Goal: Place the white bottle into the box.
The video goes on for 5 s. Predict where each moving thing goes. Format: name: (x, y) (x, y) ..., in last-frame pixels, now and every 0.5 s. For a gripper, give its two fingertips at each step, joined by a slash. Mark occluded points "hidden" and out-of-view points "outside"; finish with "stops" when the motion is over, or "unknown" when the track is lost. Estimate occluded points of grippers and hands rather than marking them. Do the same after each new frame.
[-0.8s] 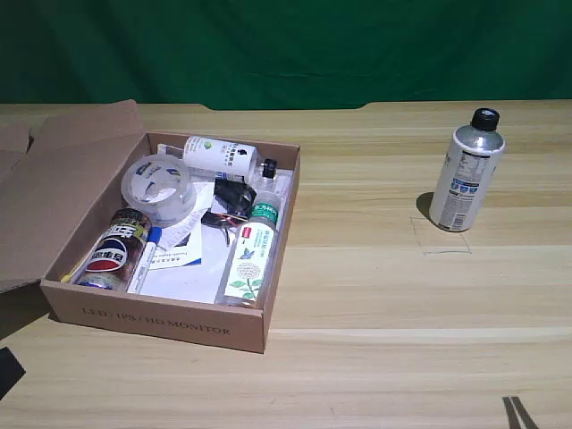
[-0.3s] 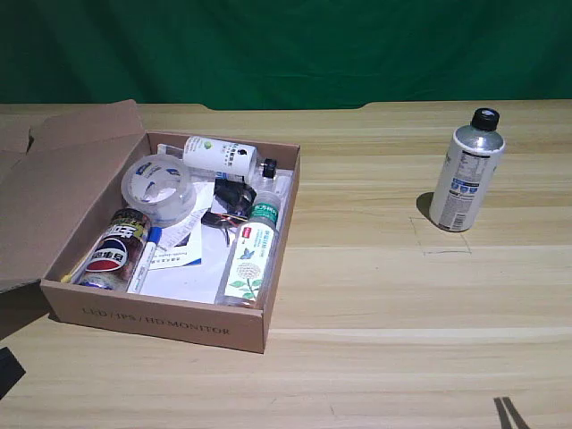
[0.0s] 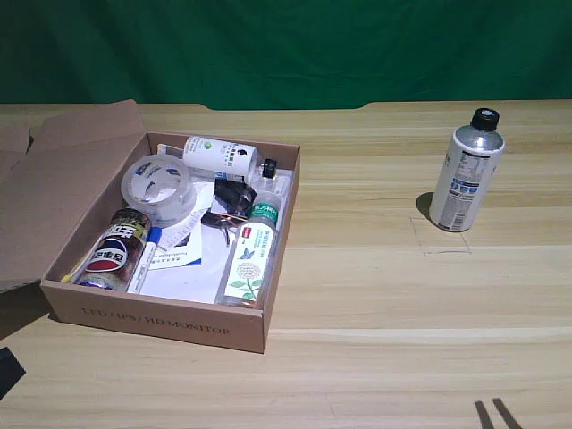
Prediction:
white bottle with silver shoulder and black cap: (467, 173) (467, 173) (467, 173) (467, 173) (467, 173) (467, 173) (467, 173) (466, 173) (464, 171) (400, 170) (296, 170)
gripper: outside (558, 204)/outside (503, 166)/(563, 160) (473, 156)/(530, 150) (467, 154)/(521, 155) (455, 148)/(506, 150) (451, 154)/(500, 155) (447, 163)/(494, 164) (441, 187)/(485, 186) (444, 184)/(480, 181) (330, 129)/(365, 118)

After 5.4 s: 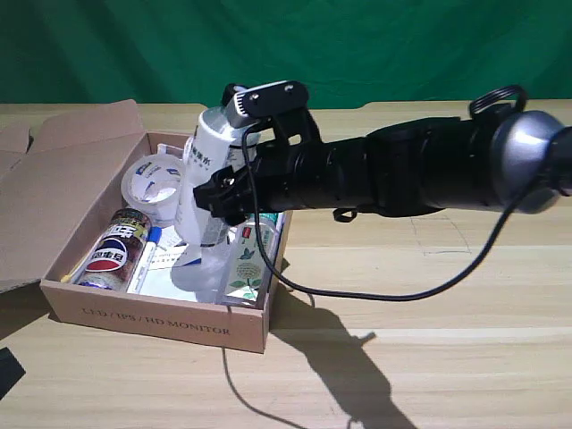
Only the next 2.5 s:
white bottle with silver shoulder and black cap: (213, 171) (191, 207) (173, 232) stops
gripper: (204, 191)/(238, 176) (172, 215)/(205, 203) (169, 213)/(210, 201) (259, 77)/(260, 77) (442, 14)/(442, 14) outside

